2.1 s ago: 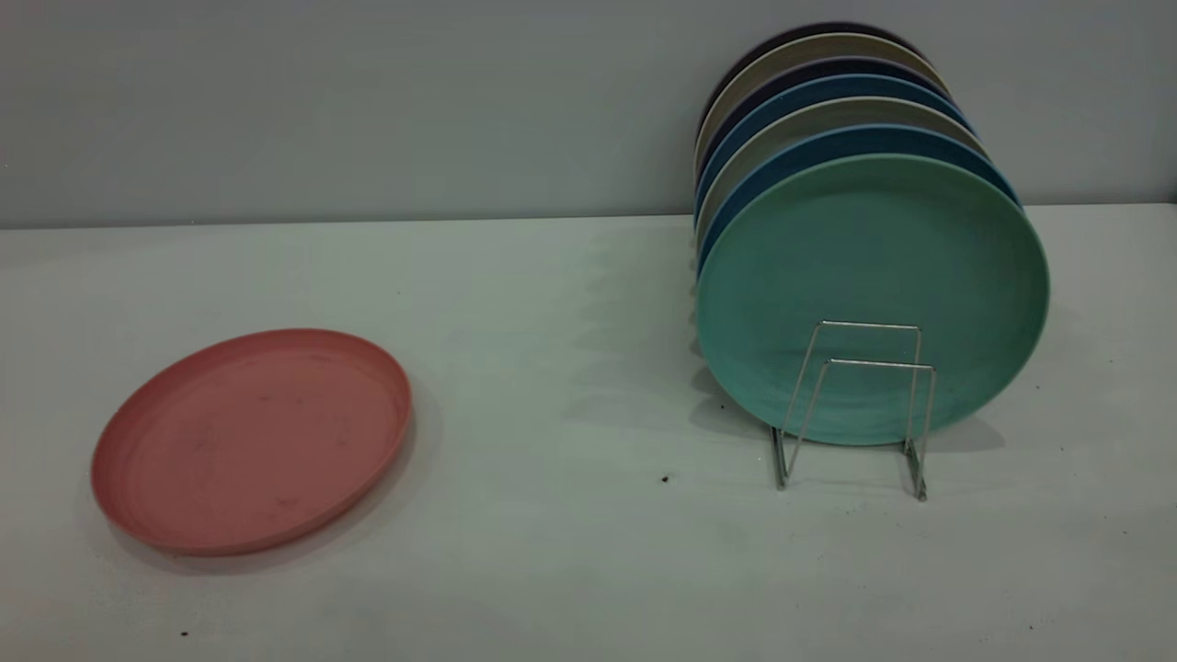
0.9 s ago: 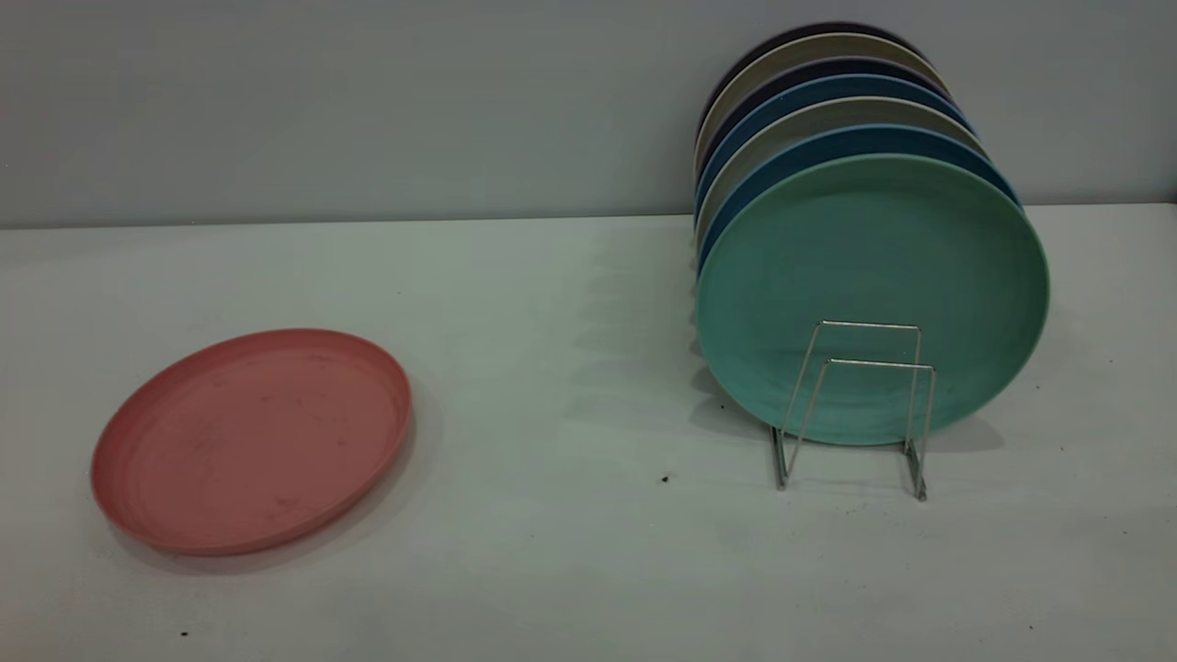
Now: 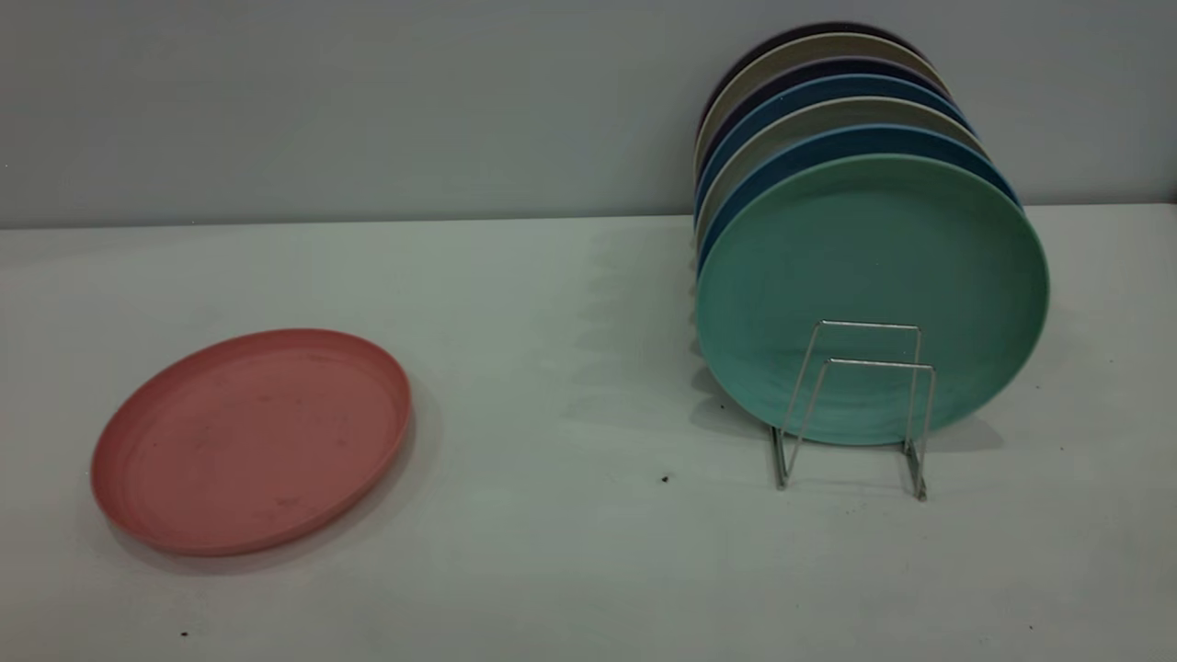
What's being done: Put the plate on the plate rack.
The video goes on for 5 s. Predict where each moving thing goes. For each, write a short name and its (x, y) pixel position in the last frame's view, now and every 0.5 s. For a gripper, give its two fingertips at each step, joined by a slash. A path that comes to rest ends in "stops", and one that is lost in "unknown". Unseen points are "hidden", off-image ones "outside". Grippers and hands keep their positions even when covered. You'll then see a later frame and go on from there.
pink plate: (252, 441) (252, 441) (252, 441) (252, 441) (252, 441) (252, 441) (254, 442) (259, 444) (252, 437) (273, 384) (356, 387)
robot's left gripper: outside outside outside outside/(2, 373) outside/(43, 417) (38, 435)/(99, 441) (73, 453)/(130, 459) (132, 434)/(141, 435) (123, 400)/(129, 402) (170, 258)/(171, 259) (262, 250)/(263, 251)
robot's right gripper: outside outside outside (1074, 253)/(1137, 237) (1055, 244)/(1118, 229) (1054, 238)/(1116, 221) (1050, 224)/(1113, 207) (1045, 214)/(1108, 199) (1044, 214)/(1107, 198) (975, 183)/(1027, 168) (873, 170)/(913, 154)

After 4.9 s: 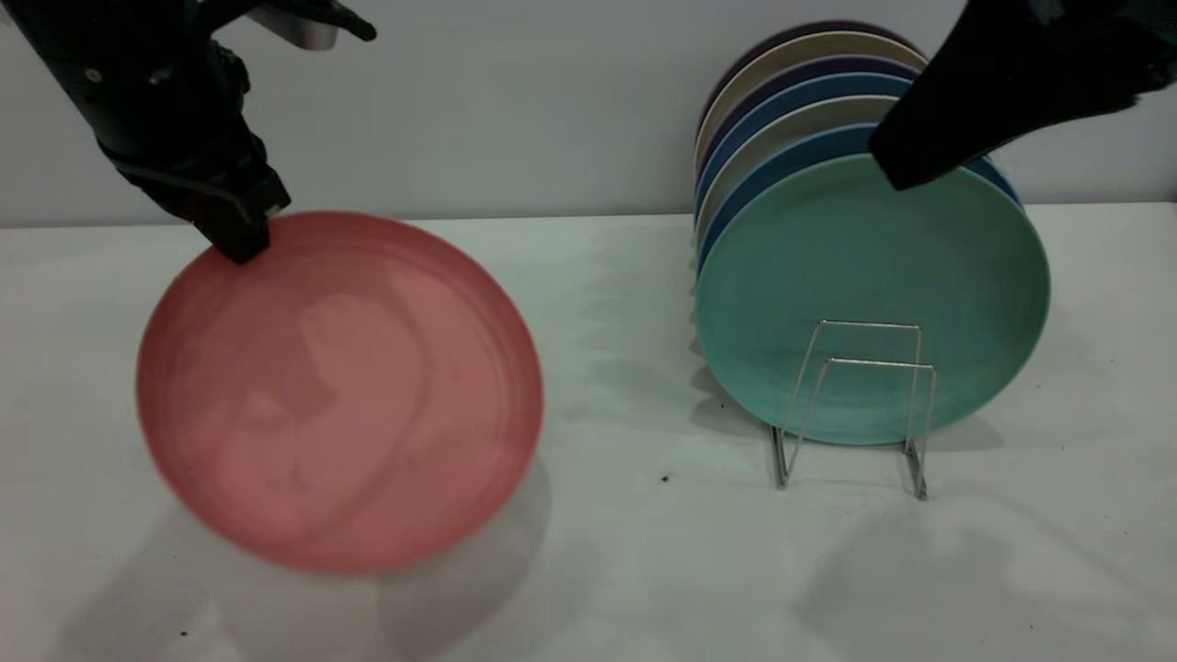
pink plate: (340, 392) (436, 363) (495, 389) (529, 388) (596, 374) (693, 355) (791, 336) (897, 245) (941, 165) (952, 177) (955, 204)
robot's left gripper: (251, 244)/(252, 245) (345, 191)/(345, 192) (408, 201)/(409, 202) (431, 191)/(431, 192) (439, 190)/(440, 191) (299, 213)/(343, 254) (59, 213)/(125, 239) (53, 205)/(113, 211) (63, 195)/(122, 200) stops
robot's right gripper: (888, 162)/(929, 146) (787, 228)/(827, 220) (706, 222)/(758, 235) (613, 286)/(666, 295) (620, 308)/(633, 309) (669, 359)/(680, 354) (799, 287)/(808, 278) (899, 135)/(904, 121) (929, 74)/(931, 55) (937, 57)/(938, 38) (935, 126)/(935, 106)

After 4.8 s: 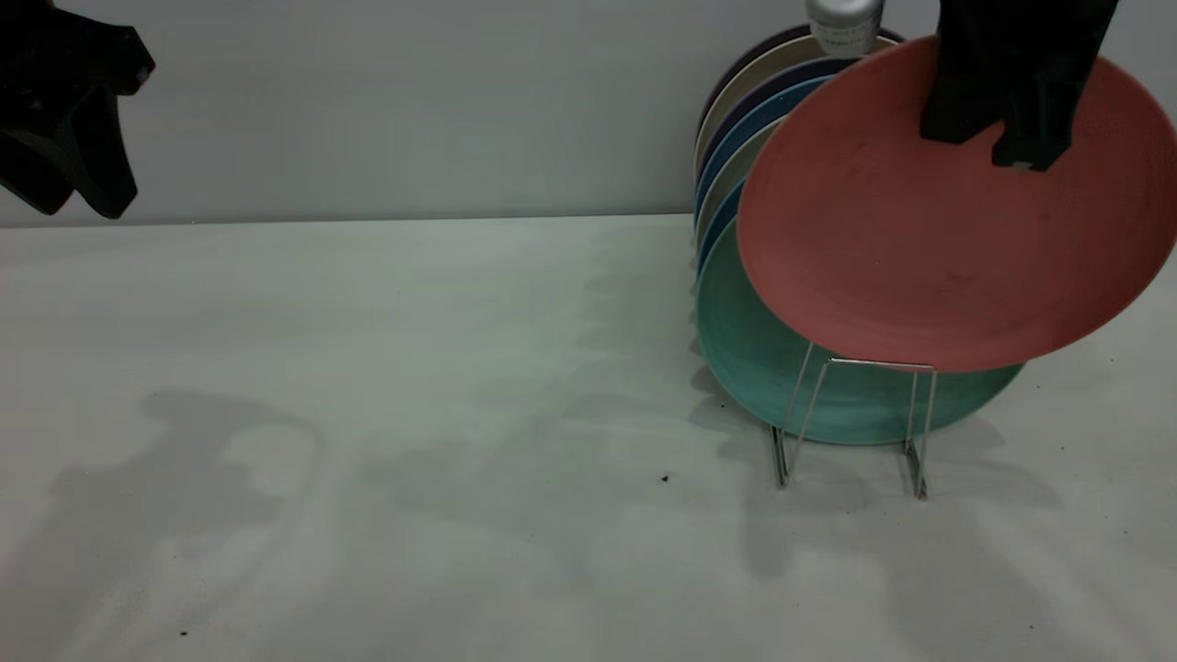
pink plate: (958, 202) (949, 208) (920, 282) (893, 336) stops
robot's left gripper: (63, 196)/(122, 201) (63, 196)/(122, 201) (63, 196)/(122, 200) (64, 196)/(122, 200) (64, 196)/(122, 201) (22, 149)/(82, 155) outside outside outside outside outside
robot's right gripper: (940, 127)/(940, 108) (931, 130)/(931, 111) (897, 213)/(896, 194) (881, 262)/(879, 231) (866, 262)/(876, 200) (875, 156)/(903, 98) outside outside outside outside outside

